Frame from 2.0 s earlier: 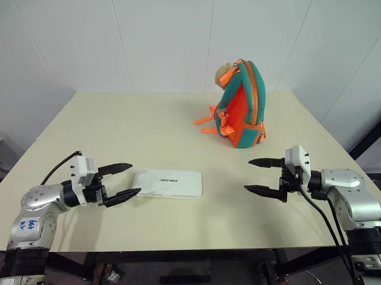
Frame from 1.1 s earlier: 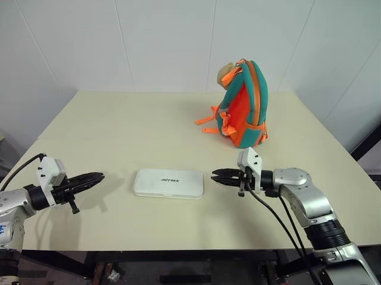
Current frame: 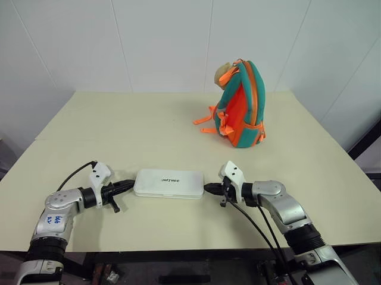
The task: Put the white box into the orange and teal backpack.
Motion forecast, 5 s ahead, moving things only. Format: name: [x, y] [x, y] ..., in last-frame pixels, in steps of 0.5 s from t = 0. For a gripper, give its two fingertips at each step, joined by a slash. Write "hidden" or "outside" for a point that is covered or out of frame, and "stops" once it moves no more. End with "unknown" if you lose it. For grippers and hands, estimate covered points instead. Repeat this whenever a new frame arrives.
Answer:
white box: [169, 183] [182, 184] [184, 185] [184, 185] [184, 185] [184, 185] [184, 185] [180, 182] [165, 171] [154, 167] [151, 170]
orange and teal backpack: [242, 107] [242, 107] [242, 107] [242, 107] [242, 107] [242, 107] [242, 107] [242, 107] [242, 107] [239, 106] [234, 104]
tan plush zipper charm: [225, 76] [225, 76] [225, 76] [225, 76] [225, 76] [225, 76] [225, 76] [225, 76] [225, 76] [222, 75] [217, 74]
left gripper: [135, 181]/[135, 183] [146, 185]/[147, 188] [140, 183]/[142, 187] [133, 188]/[141, 192] [141, 186]/[149, 185] [148, 186]/[157, 181] [155, 186]/[164, 178] [160, 185]/[168, 180] [149, 177]/[156, 172] [138, 174]/[144, 169] [136, 177]/[142, 172]
right gripper: [204, 186]/[204, 188] [216, 184]/[215, 186] [226, 181]/[223, 187] [232, 173]/[224, 183] [226, 174]/[217, 180] [220, 181]/[211, 184] [214, 188]/[205, 188] [212, 190]/[203, 192] [225, 177]/[213, 184] [239, 152]/[225, 159] [246, 133]/[229, 136]

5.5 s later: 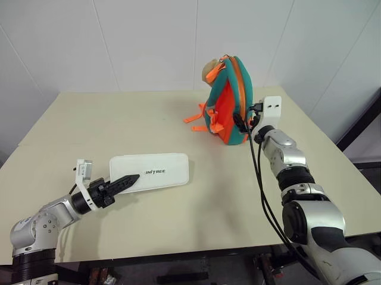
white box: [149, 173] [150, 174] [147, 172] [141, 170] [144, 170] [147, 170] [149, 171] [148, 173] [144, 176] [139, 177] [138, 177]
orange and teal backpack: [230, 103] [229, 103] [224, 104] [216, 111] [236, 119] [257, 128] [261, 131] [266, 132] [266, 132] [265, 130] [264, 129]
tan plush zipper charm: [212, 72] [211, 73] [205, 75] [189, 83] [206, 90] [222, 98] [225, 102] [229, 108] [228, 110] [227, 108] [227, 105]
left gripper: [135, 180]/[140, 175] [136, 181]/[141, 176] [133, 180]/[138, 175] [127, 177]/[132, 173] [129, 177]/[135, 172] [132, 177]/[137, 172] [134, 178]/[139, 173] [133, 180]/[138, 176] [130, 183]/[135, 179] [126, 185]/[131, 180] [125, 185]/[130, 180]
right gripper: [252, 115]/[234, 114] [249, 114]/[231, 113] [242, 115]/[236, 115] [235, 122]/[227, 122] [259, 133]/[250, 132] [283, 144]/[273, 143] [290, 144]/[272, 149] [284, 142]/[268, 152] [260, 146]/[245, 154] [245, 143]/[229, 148] [245, 138]/[227, 140]

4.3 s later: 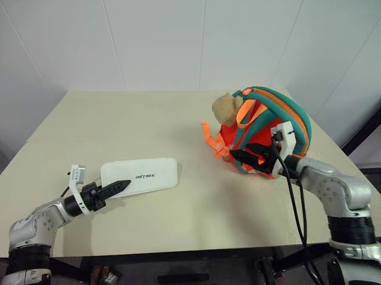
white box: [139, 177] [139, 177] [138, 177] [136, 177] [128, 175] [120, 173] [115, 174] [118, 156] [133, 128] [152, 128] [152, 142]
orange and teal backpack: [266, 131] [264, 129] [263, 128] [259, 129] [239, 139] [219, 150] [214, 160] [218, 164] stops
tan plush zipper charm: [227, 109] [227, 106] [227, 103] [224, 103] [205, 121] [187, 139] [187, 158] [194, 166] [192, 164] [194, 160] [199, 164]
left gripper: [126, 185]/[132, 180] [125, 185]/[131, 180] [124, 185]/[130, 180] [122, 185]/[128, 180] [115, 183]/[120, 179] [108, 182]/[113, 177] [103, 182]/[108, 177] [105, 166]/[111, 162] [117, 143]/[122, 139] [138, 140]/[145, 145] [138, 149]/[144, 157]
right gripper: [245, 145]/[229, 151] [245, 140]/[228, 143] [246, 135]/[226, 135] [241, 132]/[223, 131] [226, 148]/[213, 147] [211, 164]/[204, 163] [211, 180]/[206, 180] [217, 184]/[212, 184] [213, 184]/[208, 184] stops

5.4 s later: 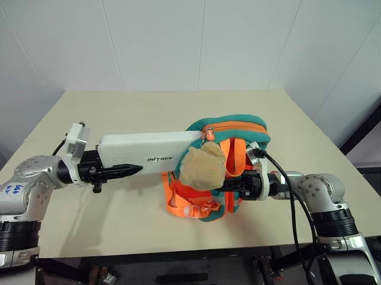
white box: [152, 153] [191, 156] [210, 159] hidden hidden hidden hidden hidden hidden hidden hidden
orange and teal backpack: [218, 165] [216, 165] [216, 164] [212, 164] [210, 164] [209, 164] [208, 164] [208, 165] [207, 165] [205, 165] [203, 164]
tan plush zipper charm: [203, 167] [197, 168] [193, 164] [191, 163] [186, 164] [183, 164] [182, 164] [184, 166] [180, 165] [151, 157] [135, 165]
left gripper: [139, 156]/[143, 167] [179, 156]/[181, 168] [200, 159]/[199, 170] [181, 147]/[181, 168] [163, 140]/[165, 164] [164, 139]/[164, 164] [175, 142]/[173, 169] [183, 149]/[184, 176] [175, 152]/[177, 171] [145, 147]/[148, 158] [130, 157]/[134, 164]
right gripper: [212, 184]/[207, 185] [208, 183]/[203, 183] [205, 181]/[200, 181] [204, 181]/[199, 181] [202, 182]/[197, 182] [200, 182]/[196, 182] [199, 182]/[194, 182] [198, 182]/[193, 182] [197, 182]/[192, 182] [194, 181]/[189, 181] [192, 181]/[188, 181]

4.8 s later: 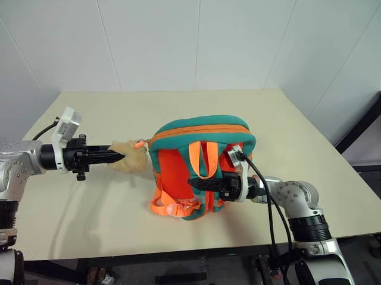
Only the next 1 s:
tan plush zipper charm: [129, 157] [146, 178] [149, 181]
left gripper: [123, 148]/[126, 156] [142, 170]/[146, 176] [141, 172]/[151, 183]

